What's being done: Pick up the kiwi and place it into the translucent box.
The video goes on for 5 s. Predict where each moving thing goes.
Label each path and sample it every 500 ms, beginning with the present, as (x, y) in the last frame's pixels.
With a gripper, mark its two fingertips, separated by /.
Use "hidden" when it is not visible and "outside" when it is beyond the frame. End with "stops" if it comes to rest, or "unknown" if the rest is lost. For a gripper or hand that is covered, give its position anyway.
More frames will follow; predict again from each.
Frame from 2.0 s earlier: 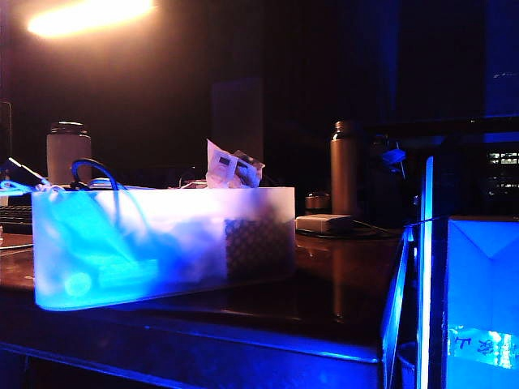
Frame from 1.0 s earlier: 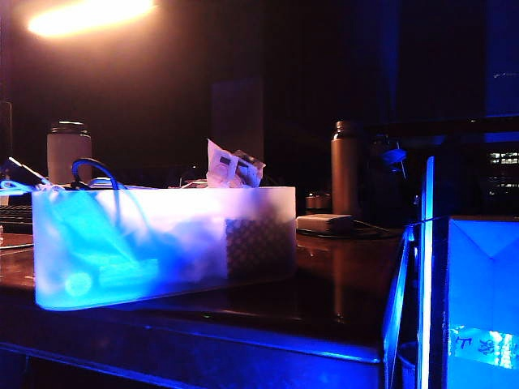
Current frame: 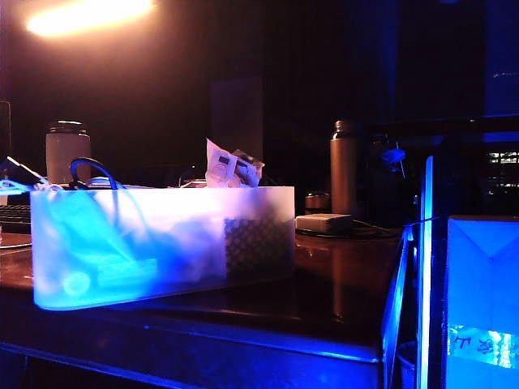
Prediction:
translucent plastic box: (162, 241) (162, 241) (162, 241) (162, 241) (162, 241) (156, 236) (154, 234) (154, 234) (154, 234) (158, 231) (160, 230)
robot's right gripper: outside (430, 31)/(430, 31) (372, 52)/(372, 52) (191, 138)/(191, 138) (79, 224)/(79, 224) (130, 237)/(130, 237) (153, 87)/(153, 87) (83, 152)/(83, 152) (12, 196)/(12, 196) (95, 219)/(95, 219) (114, 56)/(114, 56)

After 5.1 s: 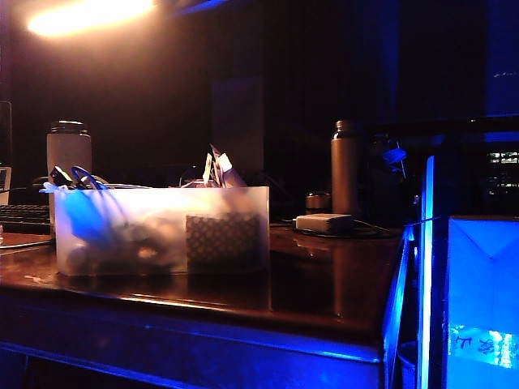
robot's left gripper: outside (96, 112)/(97, 111) (123, 162)/(131, 161) (112, 179)/(151, 175) (138, 214)/(175, 209) (124, 203)/(162, 206) (123, 215)/(161, 220) (125, 224)/(162, 228) (131, 227)/(156, 230) (148, 191)/(171, 193) (166, 146)/(190, 137)
robot's right gripper: (160, 12)/(160, 12) (284, 7)/(284, 7) (282, 9)/(283, 9) (282, 9)/(282, 9) (280, 8)/(280, 8) (279, 4)/(279, 4) outside (276, 3)/(276, 3) (277, 6)/(277, 6) stops

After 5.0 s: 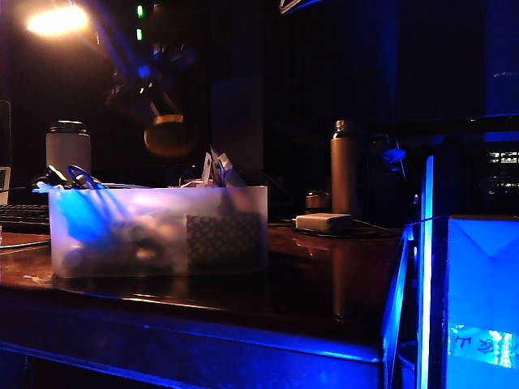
translucent plastic box: (158, 231) (158, 231) (158, 231) (158, 231) (158, 231) (158, 231) (159, 231) (166, 229) (174, 227) stops
brown kiwi: (170, 136) (161, 122) (155, 150) (148, 178) (142, 189) (142, 189) hidden hidden (157, 189) stops
robot's left gripper: (166, 145)/(190, 136) (160, 135)/(185, 122) (150, 158)/(175, 146) (151, 158)/(174, 147) (161, 107)/(163, 107) outside outside outside outside outside outside
robot's right gripper: (280, 7)/(280, 7) (263, 46)/(264, 46) (251, 108)/(251, 108) (241, 104)/(241, 104) (184, 96)/(184, 96) (68, 149)/(68, 149) (63, 228)/(63, 228) (107, 214)/(107, 214) (94, 73)/(94, 73) outside outside

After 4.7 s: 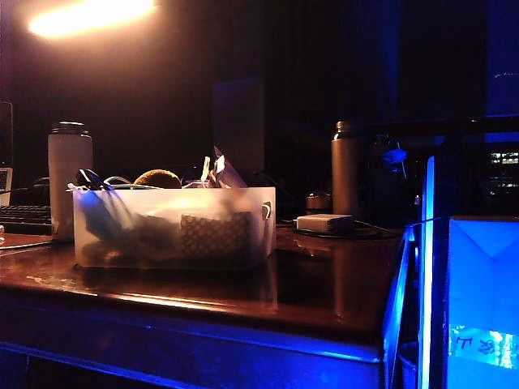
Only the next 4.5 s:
robot's right gripper: outside outside outside outside outside (506, 141)/(506, 141) (509, 179)/(509, 179) (509, 179)/(509, 179) (517, 193)/(517, 193) outside

